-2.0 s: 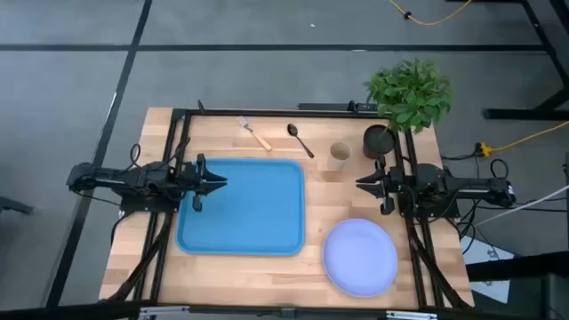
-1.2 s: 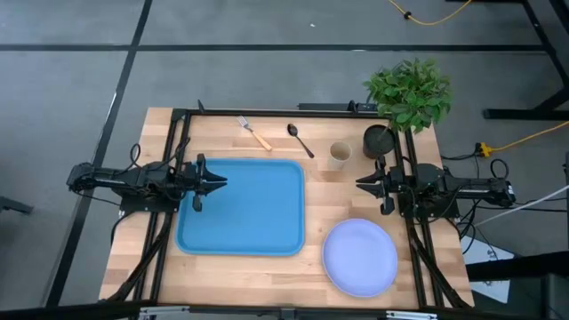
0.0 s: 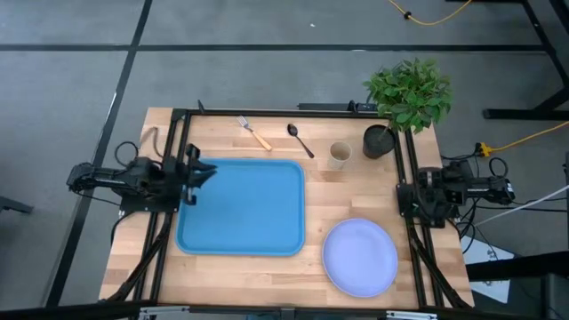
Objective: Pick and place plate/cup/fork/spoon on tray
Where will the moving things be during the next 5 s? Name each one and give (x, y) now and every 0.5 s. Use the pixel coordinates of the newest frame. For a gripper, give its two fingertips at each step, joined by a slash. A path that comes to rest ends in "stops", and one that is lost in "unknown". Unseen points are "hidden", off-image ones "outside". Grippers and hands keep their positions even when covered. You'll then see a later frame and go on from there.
fork with wooden handle: (255, 134) (255, 134) (255, 134) (255, 134) (255, 134) (255, 134) (255, 134) (255, 134) (253, 136) (250, 137) (243, 138)
robot's left gripper: (216, 166)/(216, 170) (219, 144)/(220, 147) (240, 116)/(242, 118) (241, 125)/(243, 127) (246, 132)/(247, 134) (252, 125)/(254, 127) (262, 126)/(264, 127) (278, 134)/(280, 135) (269, 143)/(271, 145) (256, 148)/(258, 149) (246, 141)/(248, 143)
robot's right gripper: (429, 219)/(429, 215) (412, 195)/(413, 190) (406, 196)/(406, 191) (397, 198)/(397, 194) (395, 199)/(395, 194) (393, 199)/(393, 195) (388, 201)/(387, 196) stops

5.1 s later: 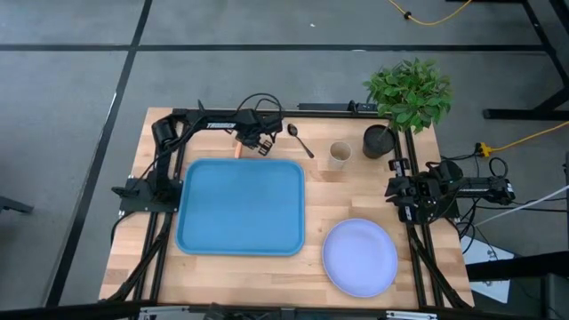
robot's left gripper: (246, 138)/(248, 140) (236, 135)/(238, 136) (244, 133)/(247, 134) (242, 135)/(245, 136) (237, 142)/(239, 143) (237, 141)/(238, 142) (234, 131)/(234, 131) (239, 134)/(240, 134) (236, 135)/(240, 139) (237, 144)/(241, 148) (237, 142)/(239, 143)

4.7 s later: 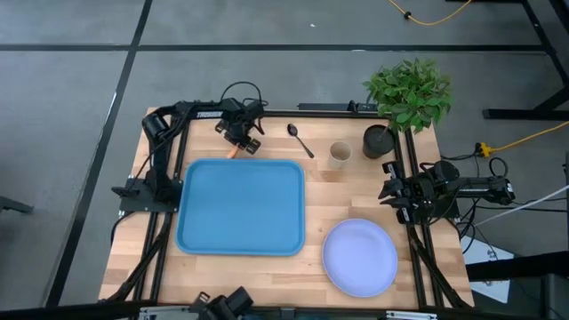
fork with wooden handle: (241, 140) (241, 130) (232, 154) (223, 178) (213, 196) (203, 208) stops
robot's left gripper: (237, 144)/(241, 147) (239, 134)/(240, 135) (225, 153)/(227, 154) (214, 181)/(215, 183) (209, 197)/(212, 198) (201, 210)/(204, 210) (199, 211)/(202, 211) (195, 210)/(200, 210) (207, 205)/(212, 206) (241, 157)/(245, 158) (238, 145)/(242, 147)
robot's right gripper: (381, 203)/(380, 199) (381, 203)/(380, 199) (382, 203)/(380, 199) (382, 203)/(380, 199) (382, 203)/(380, 199) (382, 203)/(380, 199) (382, 203)/(380, 199) (380, 204)/(378, 200) (380, 204)/(378, 200) (383, 201)/(381, 197) (390, 176)/(390, 171)

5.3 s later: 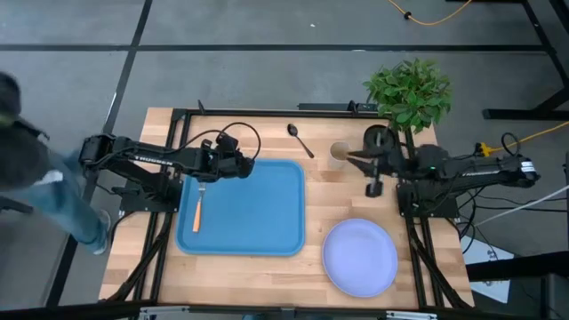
robot's left gripper: (236, 146)/(240, 148) (252, 146)/(255, 149) (296, 145)/(298, 150) (322, 146)/(323, 150) (314, 143)/(316, 148) (314, 146)/(315, 150) (314, 146)/(315, 150) (313, 146)/(314, 151) (313, 147)/(314, 151) (315, 147)/(316, 152) (327, 153)/(326, 158)
robot's right gripper: (346, 158)/(346, 154) (338, 162)/(340, 159) (346, 171)/(347, 168) (361, 160)/(364, 158) (359, 157)/(362, 156) (346, 158)/(349, 157) (346, 159)/(348, 157) (345, 159)/(348, 158) (340, 161)/(343, 159) (332, 172)/(333, 169) (337, 178)/(339, 176)

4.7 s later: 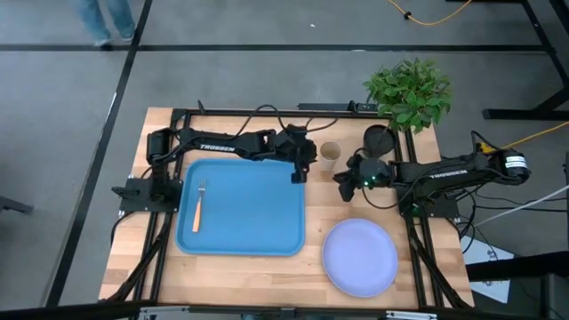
beige cup: (329, 156) (329, 156) (329, 156) (324, 156) (317, 156) hidden hidden hidden hidden hidden hidden
robot's left gripper: (318, 155)/(318, 160) (328, 148)/(327, 153) (321, 140)/(321, 145) (321, 142)/(321, 147) (311, 146)/(310, 151) (315, 169)/(313, 174) (312, 165)/(310, 169) (314, 164)/(312, 168) (319, 164)/(317, 168) (313, 175)/(311, 180) (312, 173)/(311, 177)
robot's right gripper: (333, 178)/(334, 176) (339, 173)/(341, 171) (348, 151)/(351, 149) (335, 154)/(338, 152) (322, 167)/(323, 165) (324, 178)/(325, 176) stops

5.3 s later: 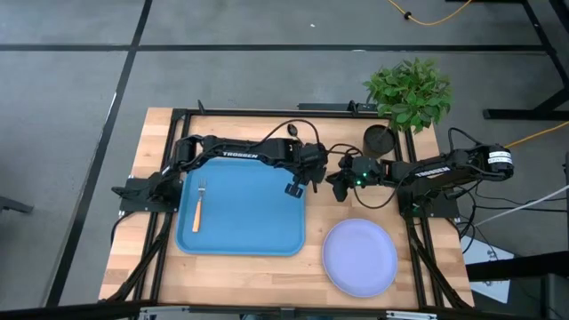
robot's left gripper: (314, 173)/(312, 177) (312, 158)/(312, 158) (260, 165)/(260, 165) (235, 168)/(235, 168) (224, 176)/(224, 176) (222, 178)/(222, 178) (222, 174)/(223, 176) (219, 174)/(219, 176) (230, 169)/(231, 171) (215, 167)/(215, 169) (205, 172)/(205, 172)
robot's right gripper: (325, 180)/(327, 178) (326, 180)/(327, 178) (326, 180)/(328, 178) (326, 180)/(328, 178) (326, 180)/(327, 178) (326, 180)/(327, 178) (326, 180)/(327, 178) (326, 180)/(327, 178) (323, 172)/(324, 170) (297, 154)/(298, 151) (299, 148)/(301, 146)

